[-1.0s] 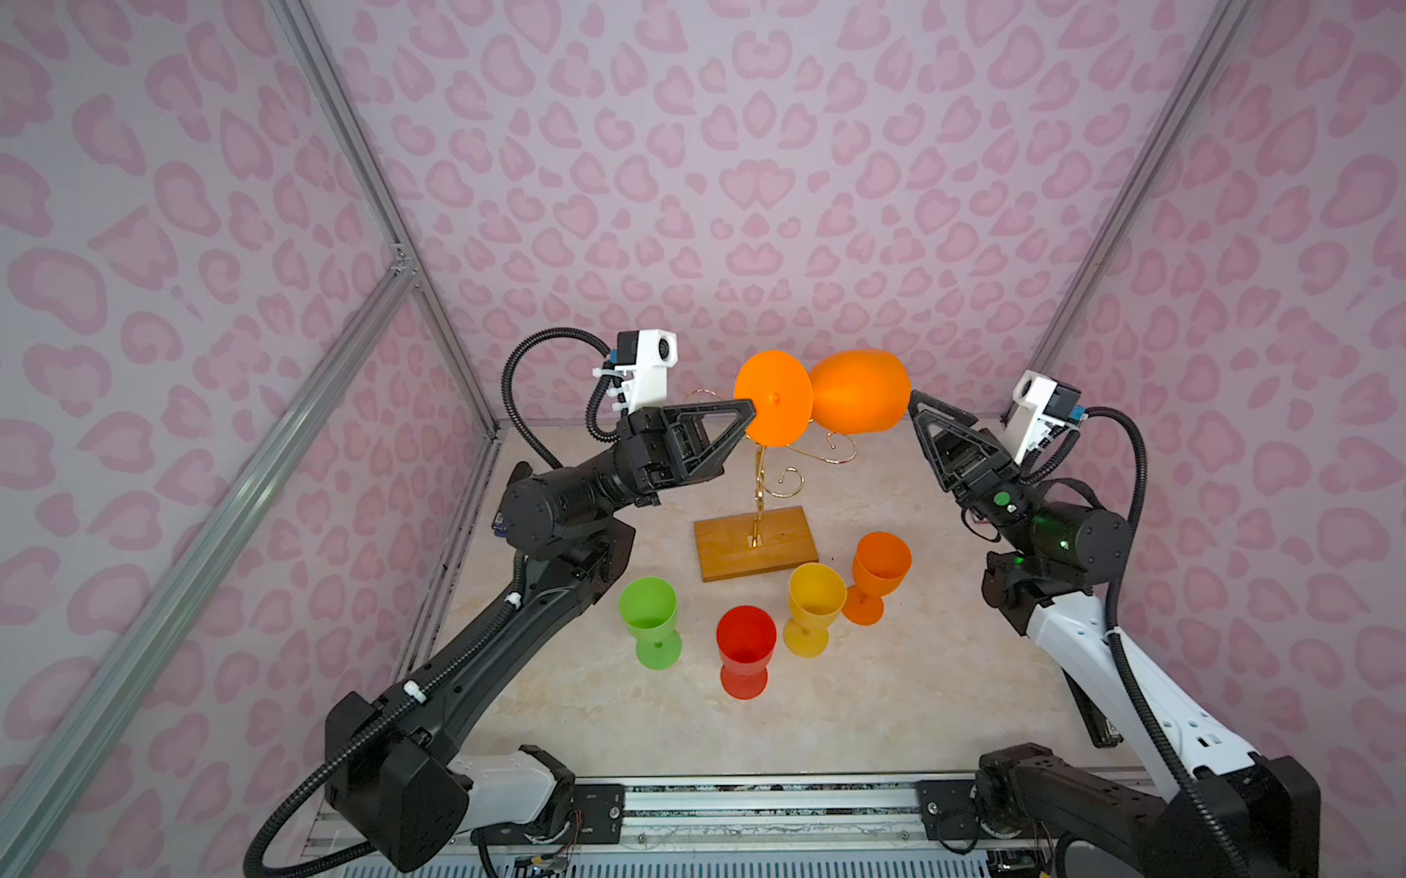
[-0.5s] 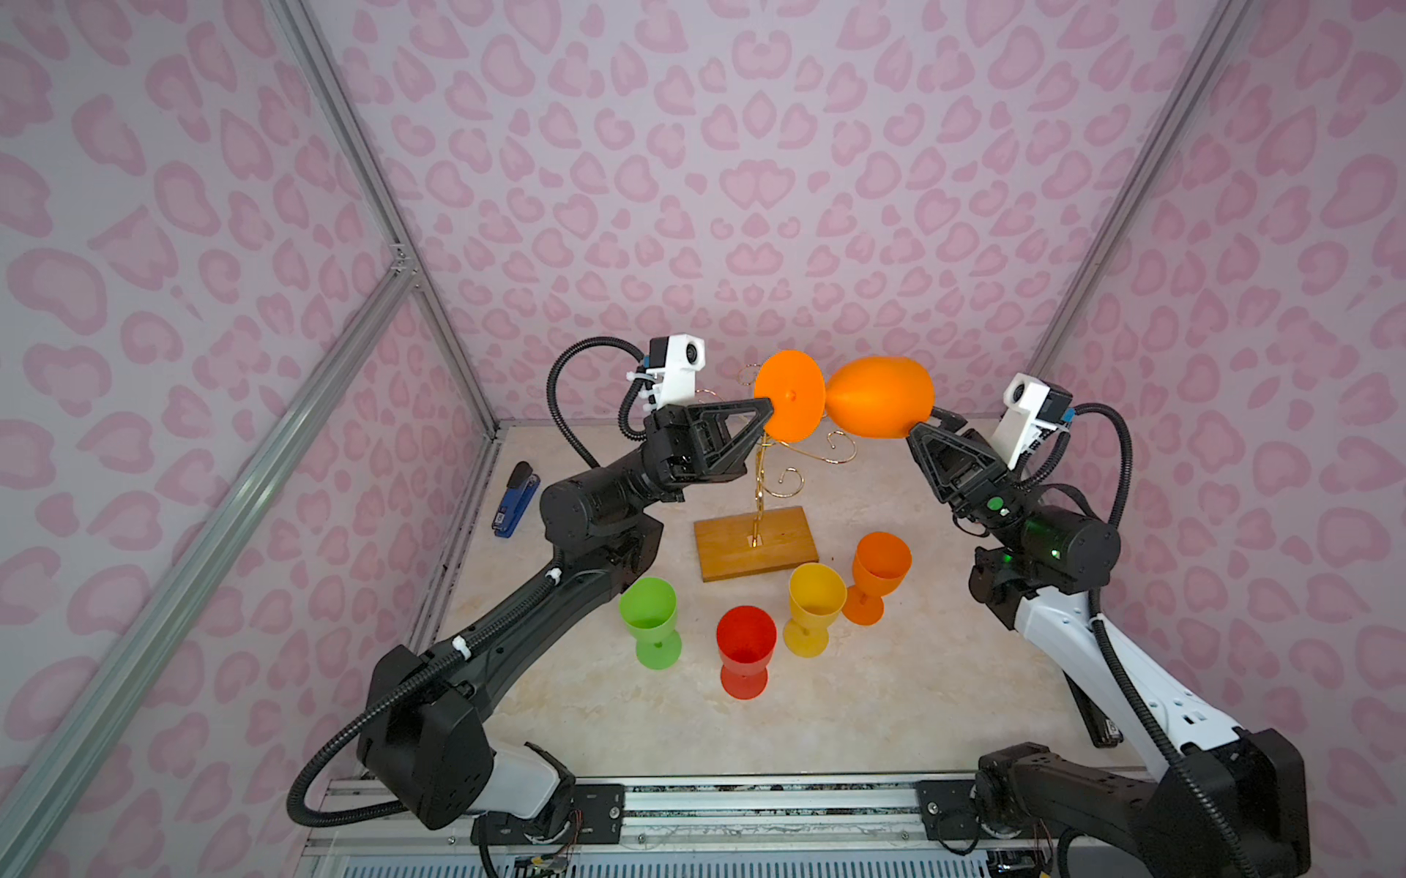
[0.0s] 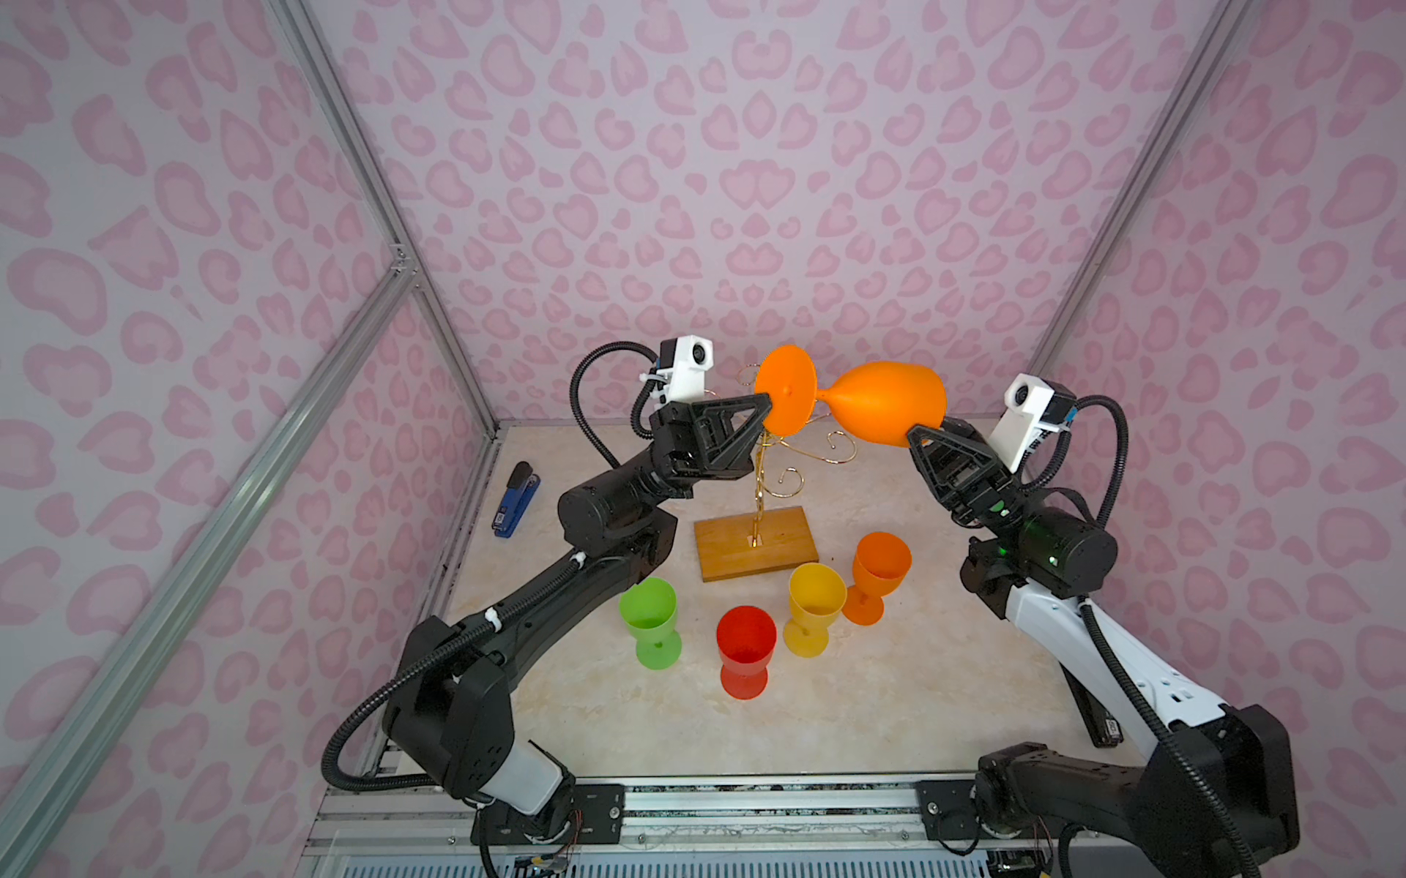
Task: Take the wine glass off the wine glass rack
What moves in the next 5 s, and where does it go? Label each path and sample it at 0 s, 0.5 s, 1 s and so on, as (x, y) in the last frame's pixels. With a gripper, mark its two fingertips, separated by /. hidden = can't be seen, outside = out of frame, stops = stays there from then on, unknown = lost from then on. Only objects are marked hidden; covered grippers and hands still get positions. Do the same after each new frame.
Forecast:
orange wine glass: (859, 399) (868, 402) (1044, 340) (1005, 460) (922, 471) (891, 462) (880, 475) stops
robot's left gripper: (773, 403)/(770, 403) (782, 400)/(766, 396) (793, 420)/(759, 421) (769, 427)/(756, 445) (733, 449)/(742, 475) (725, 459)/(737, 485) (726, 462)/(740, 486) (725, 463)/(739, 488) (703, 462)/(722, 485) (556, 470)/(606, 468) (538, 531)/(580, 524)
robot's right gripper: (911, 431)/(902, 418) (913, 436)/(913, 435) (1051, 383)/(1051, 383) (1001, 468)/(1001, 468) (905, 468)/(905, 468) (871, 452)/(871, 452) (863, 466)/(863, 466) (855, 461)/(867, 458) (916, 442)/(930, 441) (978, 509)/(994, 513) (984, 534)/(1000, 538)

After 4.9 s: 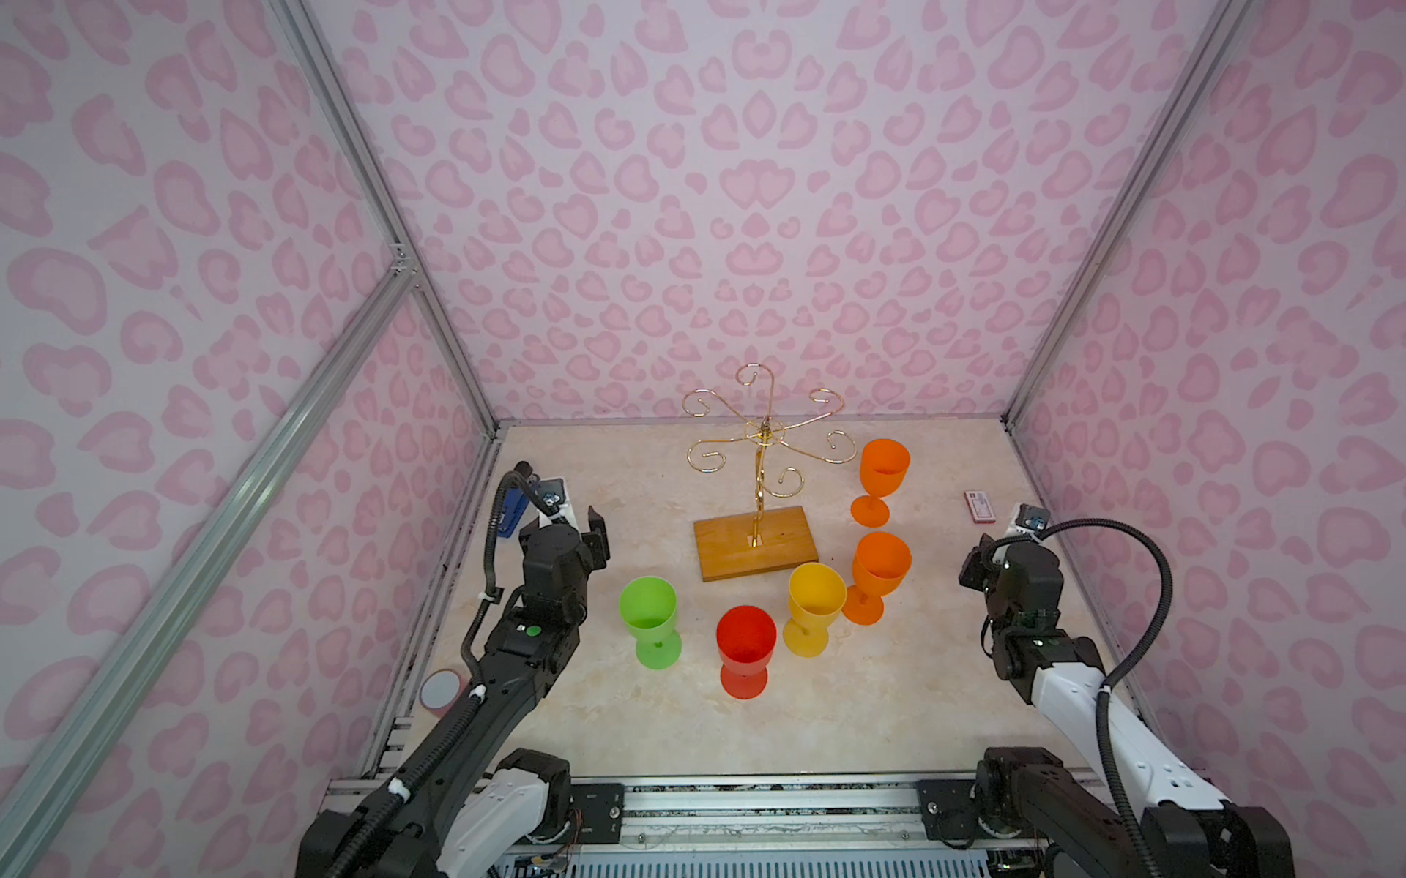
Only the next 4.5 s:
robot's left gripper: (544, 517)/(589, 510) (530, 541)/(571, 533) (533, 537)/(580, 528) (525, 548)/(580, 536) stops
robot's right gripper: (983, 537)/(1000, 541) (978, 538)/(993, 542) (960, 544)/(974, 547) (942, 533)/(997, 544) stops

